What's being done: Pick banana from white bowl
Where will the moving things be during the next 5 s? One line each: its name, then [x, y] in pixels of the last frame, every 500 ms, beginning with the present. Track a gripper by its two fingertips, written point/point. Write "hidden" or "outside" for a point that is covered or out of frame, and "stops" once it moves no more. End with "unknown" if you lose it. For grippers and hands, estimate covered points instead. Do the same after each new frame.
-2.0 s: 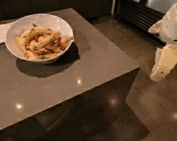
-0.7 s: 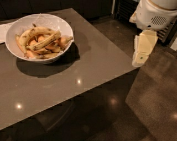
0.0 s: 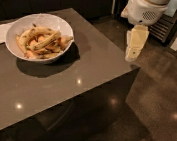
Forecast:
robot gripper: [129, 60]/[122, 16] [115, 55]/[104, 13] [107, 51]/[92, 11] [100, 47]/[83, 8] [94, 44]/[74, 5] [91, 43]/[71, 4] [80, 40]/[59, 4] [70, 39]/[55, 16] [66, 38]/[54, 22] [62, 39]/[51, 24] [59, 40]/[46, 25]

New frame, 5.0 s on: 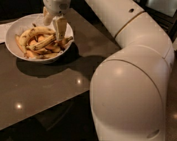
robot gripper: [59, 40]/[46, 25] [59, 41]/[46, 27] [60, 43]/[47, 28] [60, 44]/[47, 30] [61, 45]/[48, 31] [61, 45]/[49, 33] [60, 45]/[50, 34] [59, 45]/[51, 36] [59, 45]/[52, 38] [59, 44]/[53, 37] [59, 42]/[53, 35]

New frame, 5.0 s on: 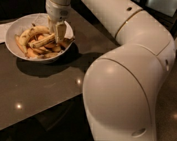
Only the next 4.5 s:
brown-streaked yellow banana: [46, 40] [45, 39] [44, 38] [45, 31] [44, 30] [44, 27] [47, 24] [47, 22] [47, 20] [48, 19]
robot gripper: [59, 42]/[53, 35] [58, 41]/[52, 33] [57, 40]/[51, 32] [54, 34]/[49, 26] [54, 32]/[48, 24] [54, 30]/[48, 21] [58, 27]/[53, 17] [58, 26]/[53, 16] [59, 24]/[53, 14] [59, 24]/[54, 13]

